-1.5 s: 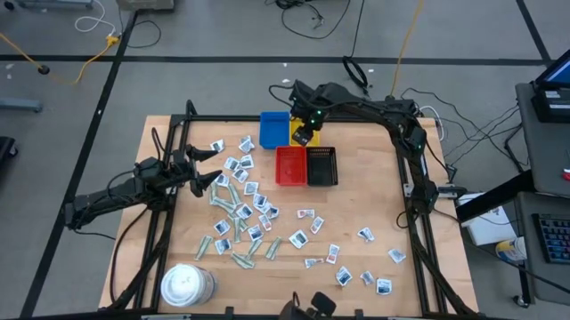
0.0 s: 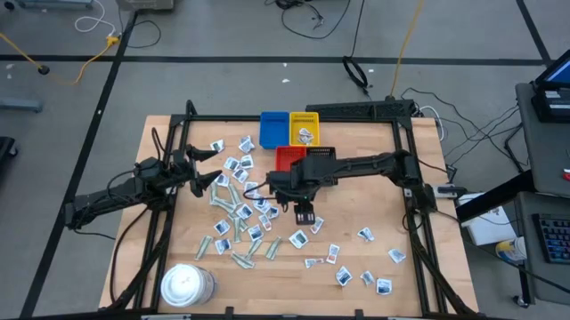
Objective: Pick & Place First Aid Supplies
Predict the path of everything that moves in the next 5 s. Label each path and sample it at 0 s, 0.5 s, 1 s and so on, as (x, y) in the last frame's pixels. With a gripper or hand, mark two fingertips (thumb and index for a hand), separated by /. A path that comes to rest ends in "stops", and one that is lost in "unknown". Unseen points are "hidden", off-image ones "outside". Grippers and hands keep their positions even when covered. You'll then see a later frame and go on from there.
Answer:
robot's right gripper: (302, 209)/(301, 199) (305, 216)/(304, 207) (304, 215)/(303, 208) (306, 210)/(306, 210) (311, 202)/(311, 202) (312, 173)/(312, 173) (325, 139)/(325, 139) (317, 128)/(317, 128) (307, 120)/(307, 120) (306, 132)/(306, 132) (300, 137)/(301, 131)

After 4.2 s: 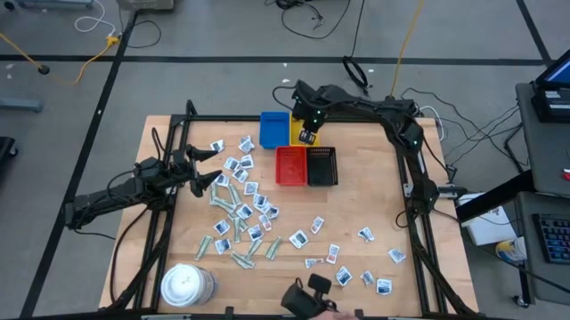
robot's right gripper: (308, 127)/(308, 127) (302, 134)/(303, 133) (302, 137)/(303, 130) (316, 140)/(320, 135) (319, 145)/(323, 140) (312, 172)/(314, 165) (313, 207)/(310, 200) (316, 222)/(311, 216) (321, 224)/(316, 218) (318, 219)/(315, 217) (319, 214)/(319, 214)

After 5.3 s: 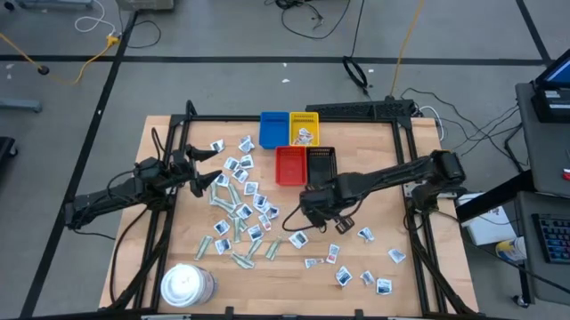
robot's right gripper: (321, 210)/(321, 210) (319, 185)/(319, 185) (328, 143)/(328, 143) (331, 128)/(331, 128) (312, 123)/(312, 123) (304, 124)/(304, 124) (303, 129)/(304, 127) (303, 132)/(307, 124) (320, 139)/(325, 133) (320, 147)/(325, 141) (310, 180)/(312, 172)

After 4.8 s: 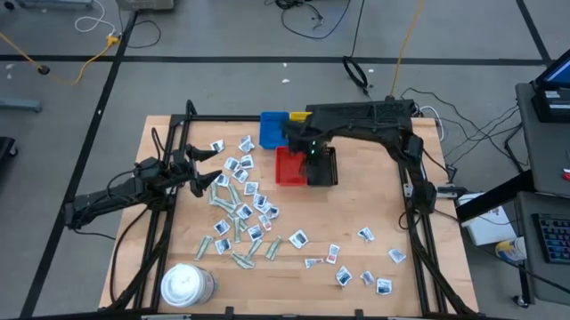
robot's right gripper: (314, 165)/(317, 157) (314, 207)/(311, 198) (330, 243)/(322, 236) (336, 254)/(328, 250) (334, 253)/(326, 249) (329, 251)/(329, 251) (332, 240)/(332, 239) (328, 208)/(328, 208) (332, 158)/(332, 158) (335, 131)/(335, 131) (313, 126)/(313, 126)

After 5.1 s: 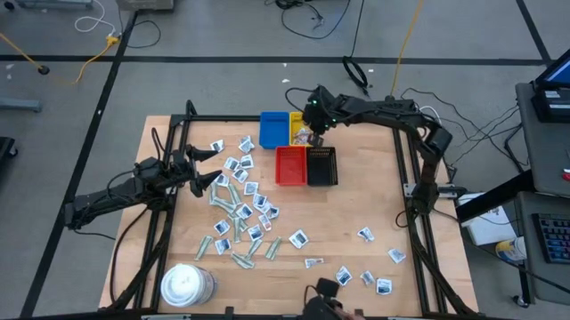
human hand: (338, 318)/(337, 308) (332, 318)/(331, 306) (330, 317)/(327, 302) outside outside outside outside outside outside outside outside
robot's right gripper: (309, 124)/(309, 124) (302, 130)/(302, 129) (301, 133)/(303, 127) (313, 135)/(315, 129) (322, 146)/(324, 140) (310, 173)/(310, 166) (310, 216)/(308, 208) (319, 248)/(316, 240) (315, 263)/(313, 255) (319, 263)/(317, 256) (319, 260)/(318, 259)

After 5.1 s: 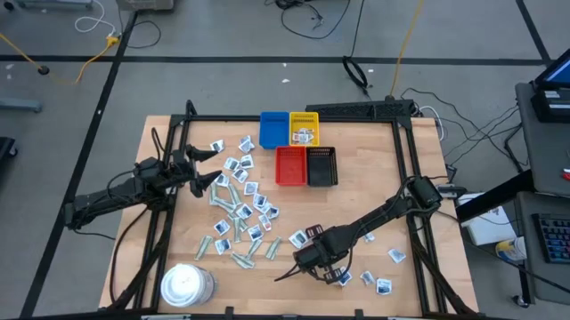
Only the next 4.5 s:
small white and red packet: hidden hidden hidden hidden (317, 161) (326, 132) (312, 121) (301, 119) (300, 132) (300, 132)
human hand: outside outside outside outside outside outside outside (328, 318)/(339, 311) (313, 317)/(327, 307) (321, 317)/(326, 303)
robot's right gripper: (319, 260)/(318, 259) (323, 257)/(323, 257) (327, 231)/(327, 231) (322, 206)/(322, 206) (327, 158)/(327, 158) (338, 137)/(338, 137) (318, 125)/(318, 125) (309, 124)/(309, 124) (306, 135)/(306, 135) (305, 135)/(306, 128)

